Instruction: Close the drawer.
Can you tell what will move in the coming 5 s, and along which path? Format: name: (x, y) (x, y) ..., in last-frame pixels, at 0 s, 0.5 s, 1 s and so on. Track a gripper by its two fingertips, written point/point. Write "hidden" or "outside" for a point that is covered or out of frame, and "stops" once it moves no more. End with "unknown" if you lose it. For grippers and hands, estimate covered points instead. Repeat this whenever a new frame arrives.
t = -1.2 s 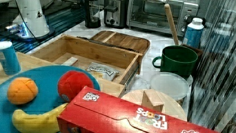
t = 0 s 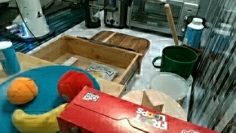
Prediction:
wooden drawer: (90, 63) (90, 63) (90, 63) (90, 63) (90, 63) (90, 63) (90, 63) (85, 68) (76, 74) (65, 84) (61, 88)
robot gripper: outside outside outside outside (116, 46)/(117, 44) (117, 47)/(118, 46) (118, 49)/(118, 48) (112, 52)/(113, 51) (102, 58)/(103, 57) (92, 67)/(93, 66) (88, 70)/(89, 69)

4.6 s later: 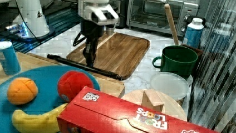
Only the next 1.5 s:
wooden drawer: (62, 86) (60, 88) (58, 89) (57, 91)
robot gripper: (90, 69)/(91, 68) (88, 70)/(89, 69) (86, 72)/(87, 70) (85, 73)/(86, 72)

